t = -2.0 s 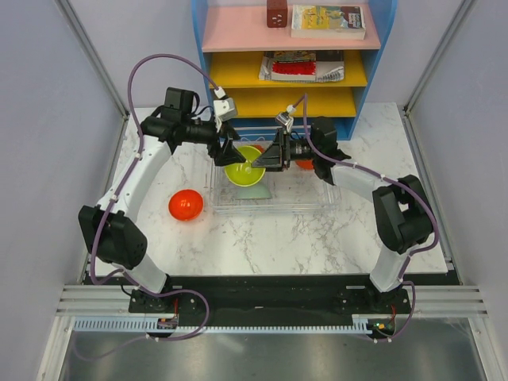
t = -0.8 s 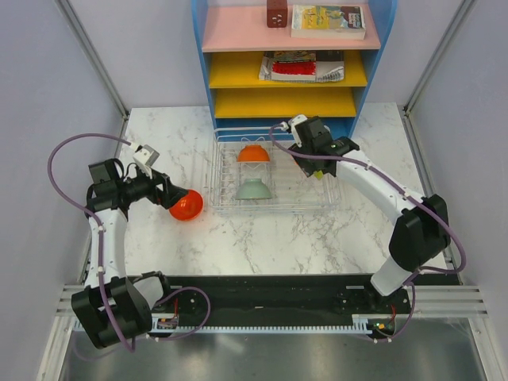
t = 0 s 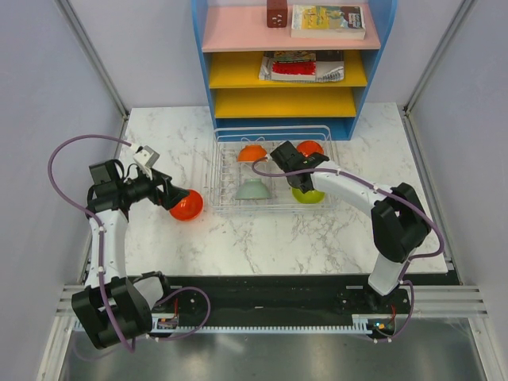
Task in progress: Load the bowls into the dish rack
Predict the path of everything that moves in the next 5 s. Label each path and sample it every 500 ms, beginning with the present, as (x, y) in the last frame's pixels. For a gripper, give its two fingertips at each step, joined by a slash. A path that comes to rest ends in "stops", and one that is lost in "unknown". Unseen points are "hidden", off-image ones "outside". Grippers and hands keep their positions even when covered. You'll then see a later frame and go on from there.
lime green bowl: (308, 189) (300, 173) (287, 160) (284, 153) (282, 150) (276, 153) (274, 155) (272, 157) (270, 156) stops
robot's left gripper: (172, 178)/(188, 191) (180, 174)/(195, 190) (230, 144)/(243, 163) (255, 140)/(271, 156) (265, 143)/(274, 151) (268, 143)/(268, 144) (267, 147)/(267, 148) (266, 148)/(266, 148) (263, 147)/(263, 147) stops
robot's right gripper: (321, 176)/(321, 176) (317, 165)/(317, 165) (303, 148)/(303, 148) (302, 145)/(302, 145) (301, 142)/(301, 142) (287, 149)/(297, 144) (285, 154)/(310, 137) (290, 169)/(302, 157) (286, 165)/(293, 157) (282, 153)/(290, 145) (275, 156)/(282, 149)

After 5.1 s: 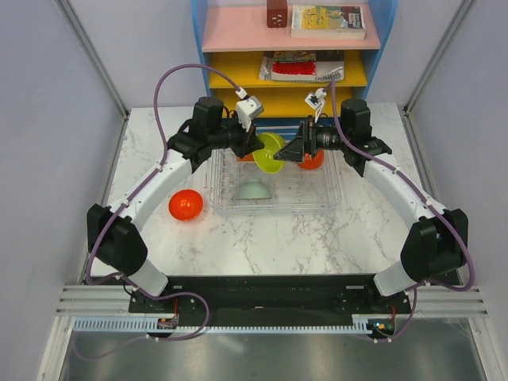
lime green bowl: (269, 153) (268, 156) (270, 158) (290, 155) (321, 165) (317, 181) (315, 183) (314, 183) (310, 191) stops
robot's left gripper: (264, 144)/(264, 144) (263, 146)/(263, 146) (250, 131)/(266, 149) (176, 145)/(197, 155) (173, 182)/(193, 191) (174, 182)/(193, 192) (175, 183)/(194, 193) (175, 184)/(194, 194) (175, 184)/(194, 194) (174, 185)/(193, 195) (170, 189)/(189, 198)
robot's right gripper: (275, 156)/(282, 149) (275, 156)/(282, 150) (276, 158)/(282, 154) (291, 156)/(306, 149) (309, 170)/(327, 159) (306, 185)/(322, 171) (307, 187)/(323, 172) (307, 189)/(320, 173) (300, 200)/(316, 179) (293, 202)/(309, 181) (295, 194)/(313, 176)

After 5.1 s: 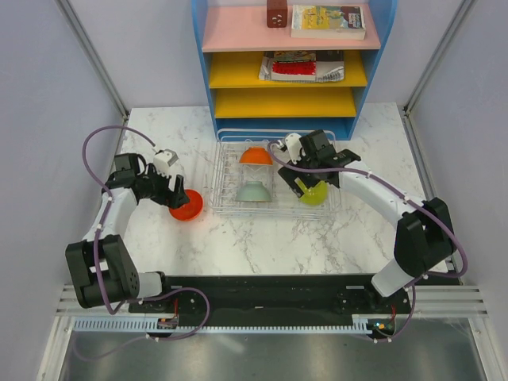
lime green bowl: (312, 190) (311, 190) (311, 190) (311, 190) (311, 190) (314, 195) (314, 199) stops
red-orange bowl: (186, 205) (184, 204) (185, 205) (185, 207) (186, 208) (183, 207) (189, 188) (197, 165) (226, 164) (238, 164) (242, 163)
robot's left gripper: (171, 191)/(189, 200) (171, 195)/(188, 203) (168, 195)/(185, 203) (177, 206)/(182, 208) (179, 204)/(179, 204) (175, 203)/(176, 203) (173, 199)/(174, 199) (192, 157)/(192, 157) (232, 152)/(232, 152) (240, 154)/(240, 154) (244, 150)/(244, 150)
robot's right gripper: (294, 189)/(312, 171) (298, 172)/(318, 157) (296, 170)/(317, 155) (296, 168)/(317, 153) (302, 165)/(324, 151) (309, 174)/(330, 158) (312, 178)/(332, 160) (269, 156)/(288, 140) (251, 166)/(260, 160) (249, 164)/(255, 162) (248, 164)/(253, 163)

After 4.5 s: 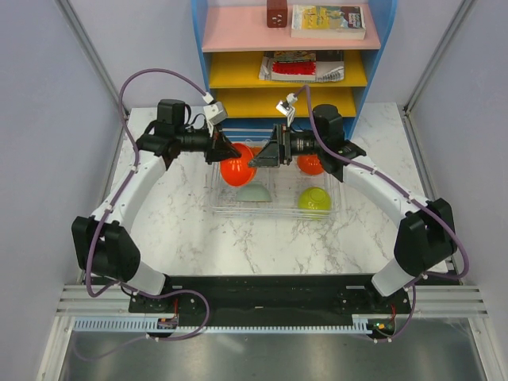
red-orange bowl: (238, 164) (242, 163) (244, 162) (244, 162) (244, 161) (243, 162) (243, 164) (246, 166) (271, 162) (293, 168) (296, 173)
robot's left gripper: (241, 154)/(241, 154) (244, 150)/(244, 150) (244, 148)/(244, 149) (245, 149)/(245, 149) (245, 147)/(245, 147) (244, 148)/(244, 148) (244, 147)/(246, 152) (234, 136)/(246, 157) (189, 146)/(206, 159) (183, 154)/(198, 166) (185, 157)/(200, 170)
robot's right gripper: (249, 164)/(255, 162) (248, 164)/(253, 163) (253, 166)/(255, 164) (256, 165)/(256, 165) (256, 163)/(256, 163) (255, 165)/(256, 163) (254, 165)/(256, 164) (254, 167)/(260, 165) (281, 153)/(297, 144) (286, 172)/(302, 159) (290, 178)/(305, 165)

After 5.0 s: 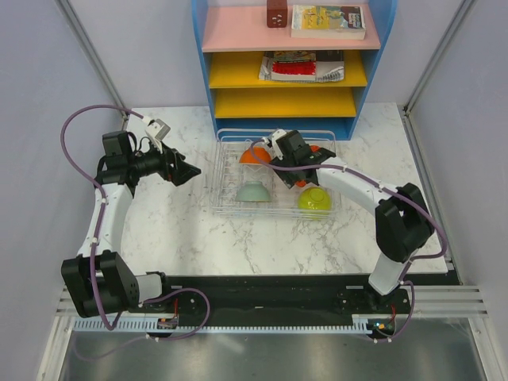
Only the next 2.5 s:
red-orange bowl: (296, 173) (291, 175) (288, 180) stops
robot's left gripper: (185, 157)/(200, 170) (186, 157)/(200, 170) (186, 157)/(200, 170) (185, 156)/(200, 170) (179, 158)/(195, 174) (163, 165)/(180, 180)
robot's right gripper: (290, 178)/(305, 165) (286, 178)/(301, 165) (281, 191)/(297, 172) (282, 177)/(300, 157) (319, 147)/(347, 128) (340, 163)/(371, 140)

